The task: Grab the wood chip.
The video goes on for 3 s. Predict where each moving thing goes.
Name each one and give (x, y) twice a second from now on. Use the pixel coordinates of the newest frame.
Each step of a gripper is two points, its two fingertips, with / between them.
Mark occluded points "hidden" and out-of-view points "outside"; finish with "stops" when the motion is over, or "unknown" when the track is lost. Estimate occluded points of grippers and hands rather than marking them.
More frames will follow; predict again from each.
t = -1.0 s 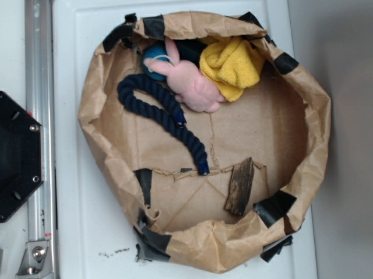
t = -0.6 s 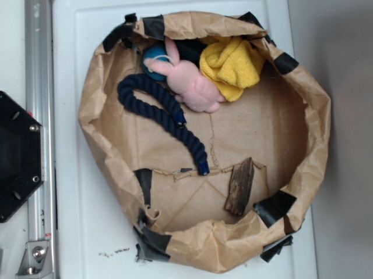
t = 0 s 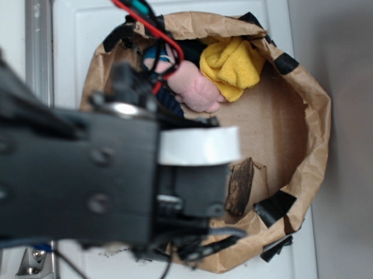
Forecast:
brown wood chip: (240, 187) (240, 187) (240, 187) (240, 186) (234, 182) (220, 171) (207, 160)
black robot gripper: (131, 166)/(192, 171) (205, 127)/(260, 122) (215, 150)/(264, 141) (224, 170)/(270, 167) (222, 171)/(258, 175) (212, 162)/(232, 171) (198, 156)/(219, 159)

